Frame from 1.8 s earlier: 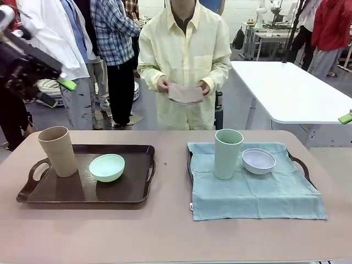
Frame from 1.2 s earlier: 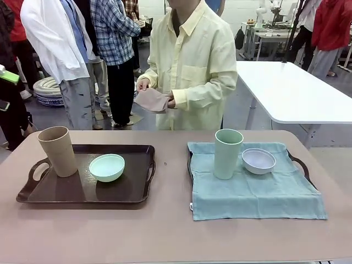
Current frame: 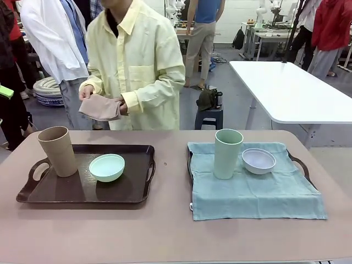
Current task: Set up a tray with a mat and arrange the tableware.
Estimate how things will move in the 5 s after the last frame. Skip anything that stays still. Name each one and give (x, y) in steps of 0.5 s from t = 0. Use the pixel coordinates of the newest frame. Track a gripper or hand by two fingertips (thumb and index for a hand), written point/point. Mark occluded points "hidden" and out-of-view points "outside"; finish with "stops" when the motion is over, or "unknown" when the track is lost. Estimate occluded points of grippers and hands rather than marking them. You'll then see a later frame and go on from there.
pinkish beige cloth mat: (100, 107) (104, 107) (107, 106) (106, 107) (104, 109) (106, 107) (113, 105) (120, 103) (123, 103) (122, 106) (123, 106)
hand on the left: (89, 97)/(85, 100) (89, 97)/(85, 100) (89, 97)/(85, 101) (87, 98)/(84, 102) (85, 99)/(81, 103) (87, 97)/(84, 101) (97, 91)/(96, 96) (110, 86)/(110, 90) (117, 82)/(116, 87) (116, 83)/(113, 87) (114, 84)/(111, 88)
hand on the right: (114, 100)/(117, 105) (120, 99)/(123, 104) (126, 97)/(129, 103) (126, 98)/(129, 103) (124, 98)/(127, 104) (126, 97)/(129, 103) (125, 91)/(128, 96) (122, 84)/(126, 89) (118, 82)/(121, 86) (115, 85)/(116, 88) (117, 85)/(117, 89)
robot's left gripper: (12, 98)/(1, 123) outside outside outside outside outside outside outside outside outside outside
robot's right gripper: outside outside outside outside outside outside outside outside outside (328, 136)/(308, 120) (255, 121)/(228, 111)

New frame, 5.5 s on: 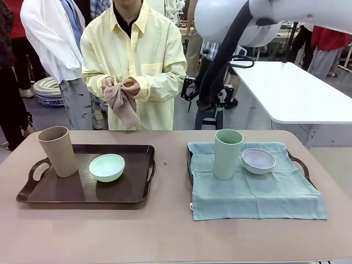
pinkish beige cloth mat: (121, 104) (117, 105) (122, 103) (122, 103) (116, 101) (109, 95) (100, 88) (96, 84) (115, 88) (127, 90) (130, 93)
hand on the left: (111, 84)/(107, 88) (108, 85)/(105, 90) (114, 86)/(111, 91) (108, 86)/(106, 92) (85, 79)/(86, 85) (73, 65)/(75, 71) (76, 50)/(78, 56) (95, 43)/(98, 49) (114, 49)/(116, 54) (126, 51)/(126, 57) (127, 56)/(127, 62)
hand on the right: (122, 83)/(121, 88) (127, 86)/(123, 94) (121, 85)/(123, 90) (126, 86)/(130, 90) (146, 92)/(151, 98) (154, 97)/(157, 103) (148, 100)/(148, 104) (135, 87)/(133, 92) (126, 63)/(124, 68) (130, 52)/(128, 57) (130, 57)/(129, 61)
robot's left gripper: outside outside outside outside/(5, 102) (15, 121)/(30, 109) (18, 125)/(34, 114) (18, 124)/(35, 112) (13, 136)/(32, 119) (16, 147)/(33, 131) (17, 151)/(34, 136) (26, 153)/(42, 138)
robot's right gripper: (213, 117)/(189, 111) (211, 117)/(188, 111) (212, 122)/(187, 119) (183, 130)/(159, 132) (155, 135)/(132, 138) (150, 135)/(127, 137) (150, 135)/(127, 137) (144, 137)/(121, 139) (135, 146)/(113, 148) (131, 154)/(108, 157) (134, 157)/(111, 160)

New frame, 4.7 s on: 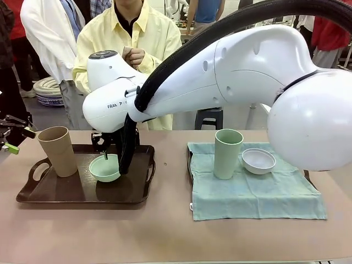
brown cup: (58, 152) (58, 152) (58, 152) (58, 152) (58, 152) (58, 152) (58, 152) (58, 152) (58, 152) (58, 152) (51, 138)
mint green bowl: (107, 168) (107, 168) (107, 168) (107, 168) (107, 168) (107, 168) (107, 168) (107, 168) (108, 168) (109, 168) (108, 155)
pinkish beige cloth mat: (129, 91) (130, 94) (130, 96) (129, 99) (125, 103) (120, 107) (121, 110) (129, 107) (127, 100) (117, 96) (109, 93)
hand on the left: (128, 50)/(127, 57) (126, 60)/(127, 65) (126, 65)/(127, 70) (127, 68)/(128, 73) (116, 74)/(116, 79) (101, 79)/(101, 84) (86, 76)/(85, 83) (86, 70)/(86, 76) (79, 61)/(81, 66) (66, 54)/(70, 60) (55, 49)/(60, 56)
hand on the right: (130, 51)/(129, 56) (130, 61)/(129, 65) (132, 65)/(130, 69) (135, 67)/(134, 72) (138, 74)/(137, 79) (143, 80)/(142, 86) (158, 80)/(157, 86) (168, 74)/(167, 80) (168, 67)/(166, 73) (162, 63)/(158, 69) (158, 58)/(154, 64)
robot's left gripper: (20, 152)/(36, 137) (28, 153)/(44, 139) (32, 155)/(48, 141) (43, 154)/(57, 140) (50, 158)/(63, 142) (55, 163)/(69, 148) (58, 165)/(71, 151) (64, 162)/(70, 155) (67, 160)/(70, 157) (62, 163)/(71, 153) (55, 161)/(68, 147)
robot's right gripper: (131, 155)/(108, 157) (138, 158)/(116, 160) (141, 161)/(119, 162) (142, 161)/(119, 162) (142, 160)/(119, 162) (142, 161)/(120, 162) (142, 162)/(119, 163) (129, 168)/(125, 168) (130, 169)/(124, 169) (127, 167)/(125, 168) (127, 162)/(126, 162)

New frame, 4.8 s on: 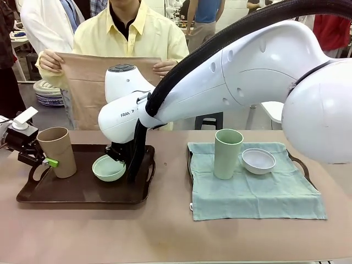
brown cup: (58, 152) (41, 116) (26, 84) (24, 79) (25, 79) (25, 79) (25, 79) (25, 79) (25, 79) (26, 84) (30, 96)
mint green bowl: (109, 168) (105, 135) (100, 107) (97, 104) (97, 104) (97, 104) (97, 104) (97, 104) (97, 104) (99, 108) (104, 116)
pinkish beige cloth mat: (111, 96) (105, 89) (100, 88) (91, 117) (80, 146) (83, 171) (85, 184) stops
hand on the left: (59, 54)/(64, 61) (49, 42)/(54, 49) (41, 41)/(44, 48) (26, 90)/(25, 95) (7, 140)/(6, 144) (7, 173)/(17, 177) (29, 162)/(22, 171) (48, 148)/(41, 154) (66, 135)/(60, 137) (79, 126)/(74, 128) outside
hand on the right: (158, 62)/(153, 68) (159, 52)/(155, 58) (158, 53)/(154, 58) (151, 96)/(146, 103) (146, 139)/(139, 149) (141, 166)/(140, 181) (146, 150)/(163, 166) (151, 141)/(161, 152) (157, 131)/(159, 137) (158, 123)/(157, 127) outside
robot's left gripper: (59, 165)/(71, 152) (43, 139)/(59, 125) (27, 99)/(46, 83) (26, 98)/(45, 82) (26, 98)/(45, 82) (26, 98)/(45, 82) (26, 98)/(45, 82) (26, 98)/(45, 82) (26, 98)/(45, 82) (26, 98)/(45, 82) (30, 110)/(49, 94)
robot's right gripper: (127, 167)/(126, 167) (127, 136)/(125, 136) (122, 106)/(121, 106) (121, 105)/(119, 105) (121, 105)/(119, 105) (121, 105)/(119, 105) (121, 105)/(119, 105) (121, 105)/(119, 105) (121, 105)/(119, 105) (121, 105)/(119, 105) (124, 115)/(123, 115)

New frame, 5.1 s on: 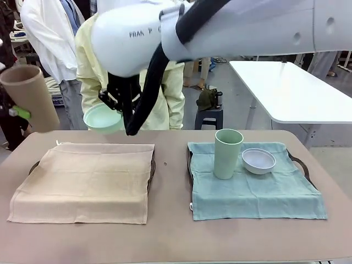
brown cup: (31, 98) (43, 127) (52, 130) (59, 137) (66, 143) (70, 148) (72, 149) stops
mint green bowl: (105, 118) (106, 147) (110, 157) (113, 160) (116, 163) (118, 163) (120, 164) stops
robot's left gripper: (32, 118)/(52, 103) (43, 143)/(61, 128) (54, 145)/(68, 130) (61, 152)/(74, 138) (67, 157)/(79, 143) (72, 161)/(84, 148) (71, 163)/(85, 147) (67, 161)/(81, 146) (41, 161)/(57, 149) (37, 144)/(41, 131) (47, 134)/(38, 120)
robot's right gripper: (126, 120)/(124, 120) (126, 147)/(124, 147) (128, 158)/(127, 158) (131, 162)/(130, 162) (133, 164)/(132, 163) (135, 163)/(134, 163) (141, 165)/(132, 164) (149, 159)/(126, 158) (154, 146)/(128, 145) (174, 137)/(146, 137) (187, 123)/(156, 123)

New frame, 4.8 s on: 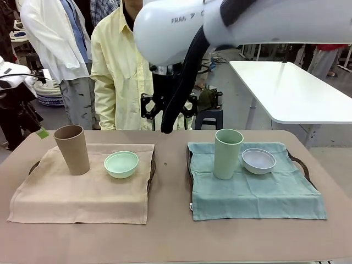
robot's left gripper: (46, 136)/(42, 122) (45, 125)/(32, 111) (47, 115)/(33, 103) (46, 117)/(33, 105) (46, 117)/(33, 105) (47, 118)/(32, 106) (47, 117)/(21, 111) (54, 110)/(30, 112) (43, 105)/(33, 117) (33, 103)/(27, 119) (32, 101)/(26, 119)
robot's right gripper: (185, 127)/(155, 128) (194, 122)/(163, 123) (200, 110)/(167, 111) (200, 113)/(167, 115) (199, 113)/(167, 115) (200, 113)/(167, 114) (223, 106)/(188, 105) (267, 109)/(232, 99) (312, 115)/(279, 97) (329, 113)/(298, 94) (330, 118)/(298, 99)

